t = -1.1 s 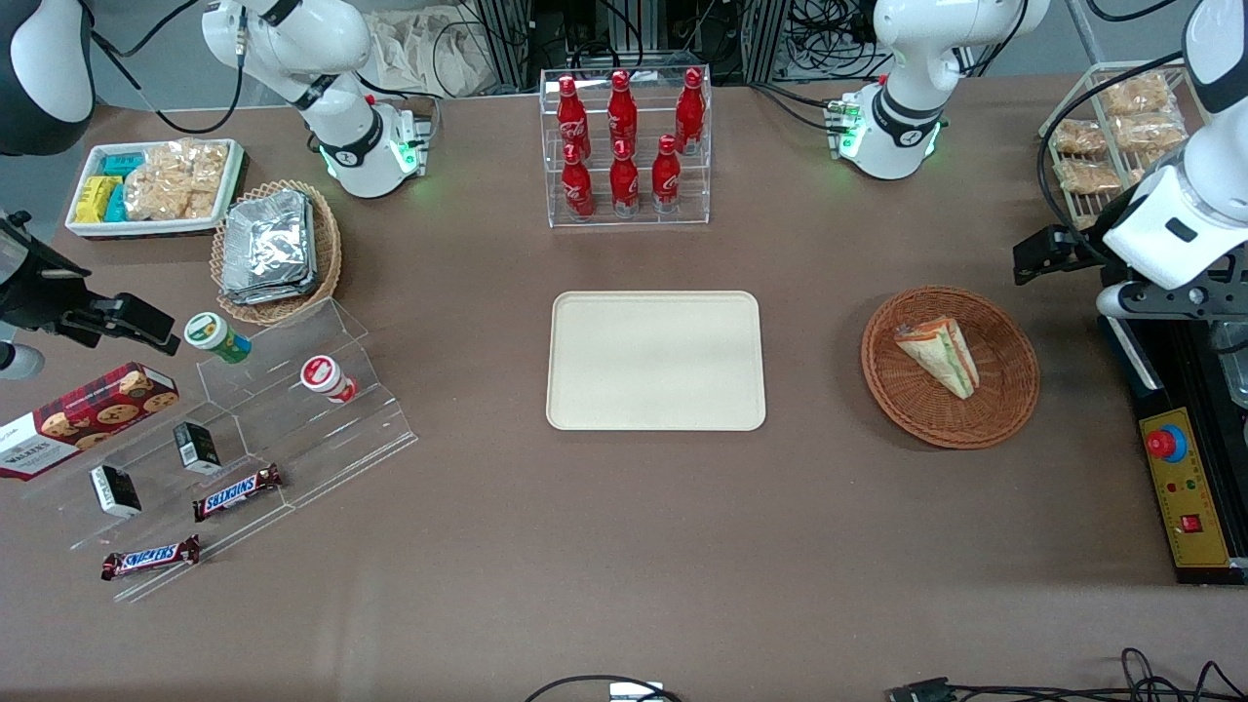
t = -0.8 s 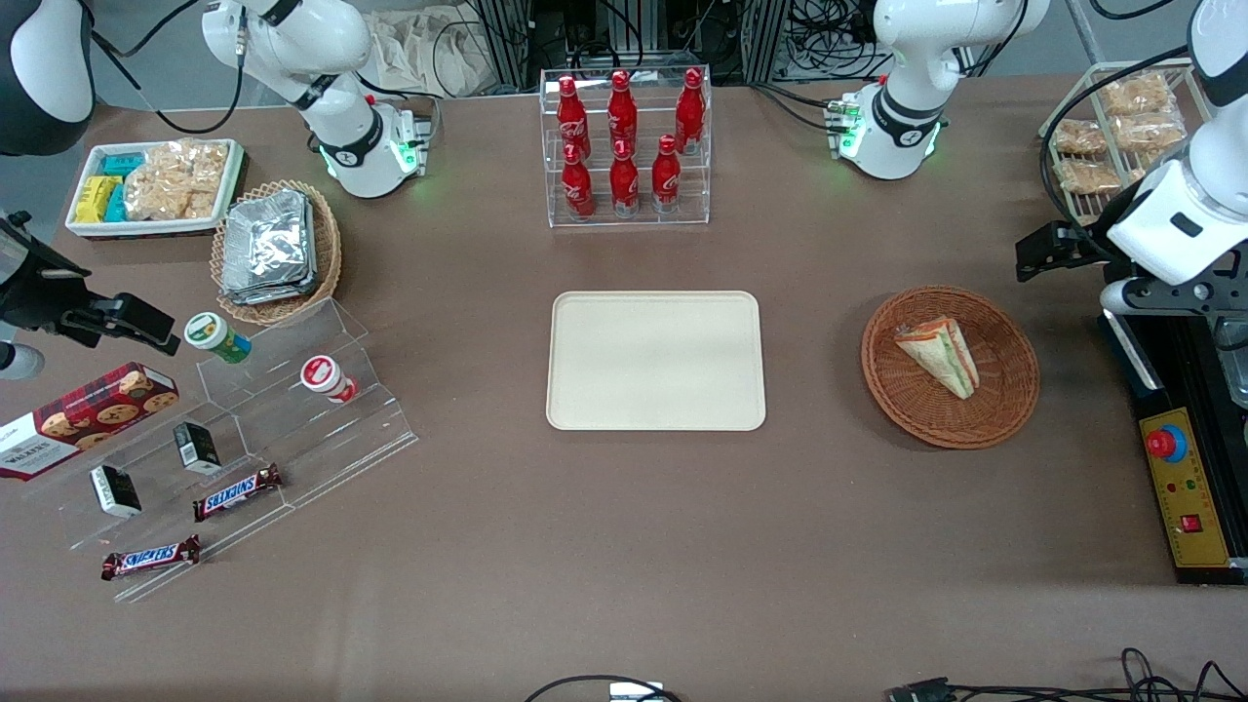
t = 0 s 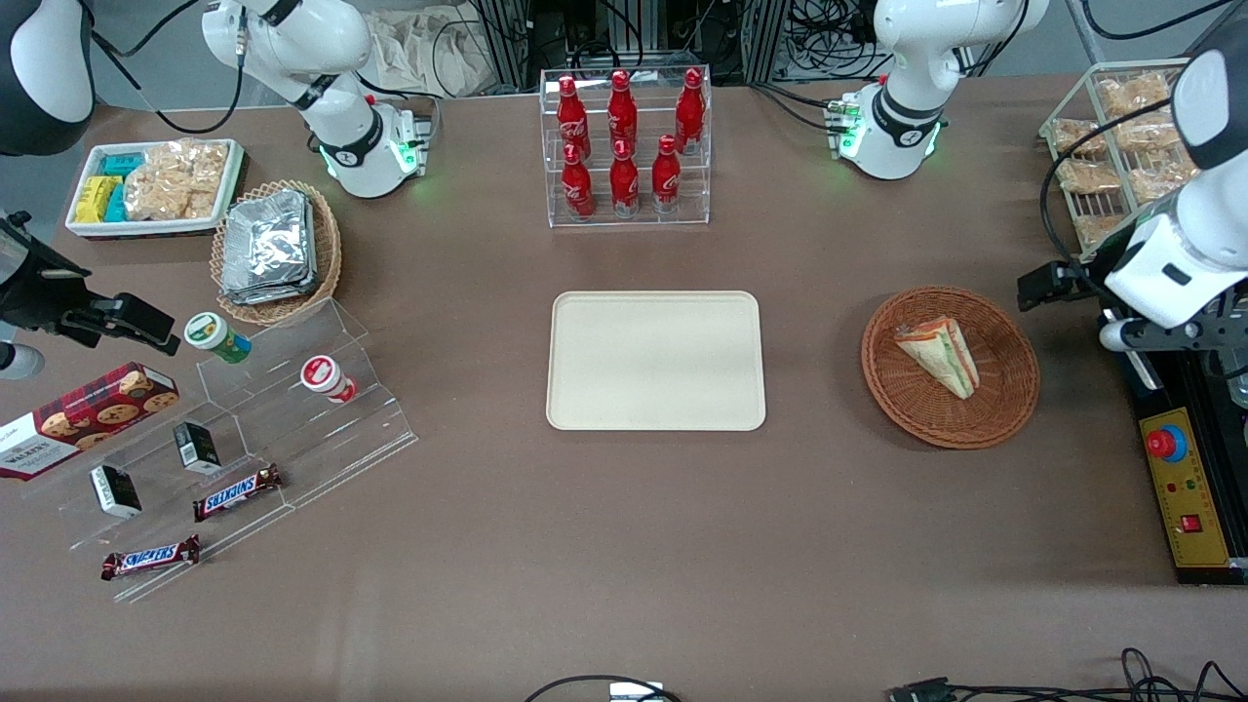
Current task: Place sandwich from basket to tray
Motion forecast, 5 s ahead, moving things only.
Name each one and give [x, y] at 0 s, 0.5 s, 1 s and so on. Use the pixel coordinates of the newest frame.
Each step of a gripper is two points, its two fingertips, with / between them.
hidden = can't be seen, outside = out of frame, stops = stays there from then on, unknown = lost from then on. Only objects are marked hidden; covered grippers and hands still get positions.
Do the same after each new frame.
wrapped triangular sandwich: [940, 355] [940, 355] [940, 355] [940, 355] [940, 355] [940, 356] [942, 358] [953, 348] [930, 334] [871, 321] [795, 320]
gripper: [1024, 303]/[1098, 301] [992, 327]/[1056, 321] [979, 335]/[1036, 323] [965, 342]/[1016, 325] [930, 351]/[975, 331] [919, 352]/[961, 331] [928, 349]/[945, 341] [946, 335]/[956, 331] [940, 311]/[952, 309] [865, 294]/[878, 295] [789, 286]/[799, 289]

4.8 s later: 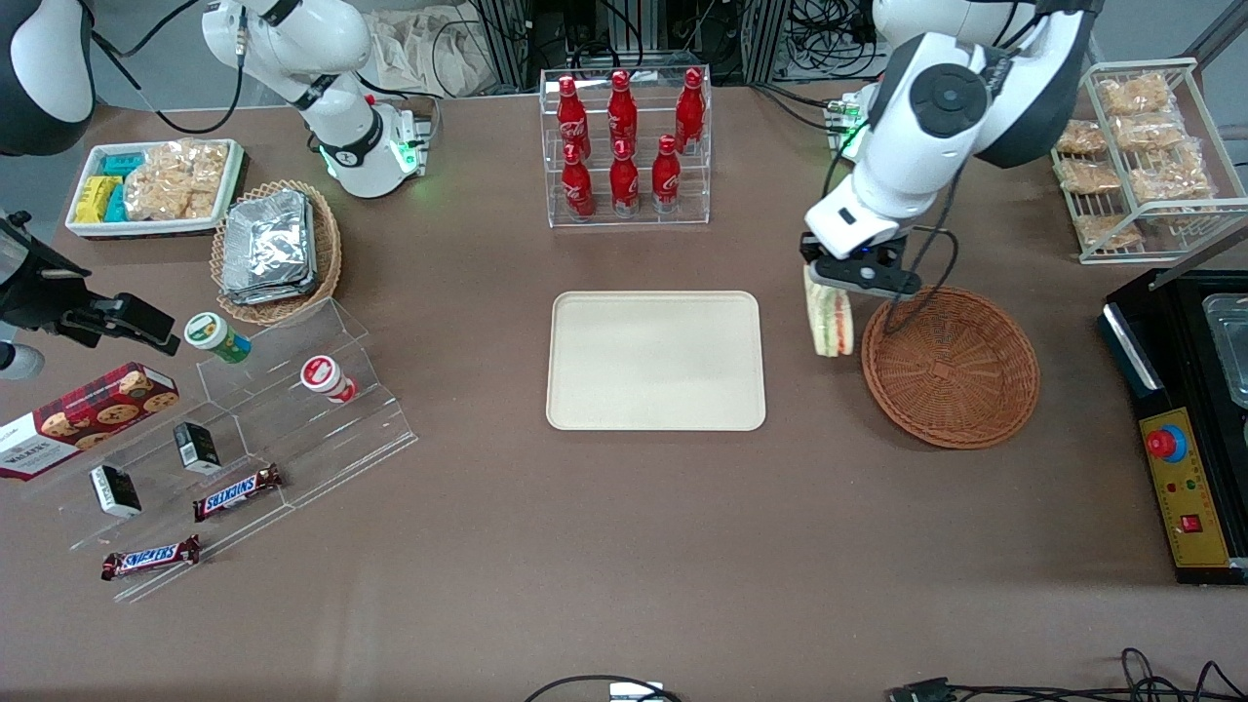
wrapped triangular sandwich: [829, 312] [759, 328] [741, 333] [723, 338] stops
gripper: [826, 283]/[837, 285] [756, 295]/[765, 298] [723, 304]/[732, 307] [718, 315]/[725, 318] [716, 318]/[724, 321] [700, 314]/[739, 326] [725, 332]/[779, 341] [816, 372]/[879, 370] [907, 371]/[974, 365] [990, 341]/[1064, 344] [1026, 288]/[1108, 294]

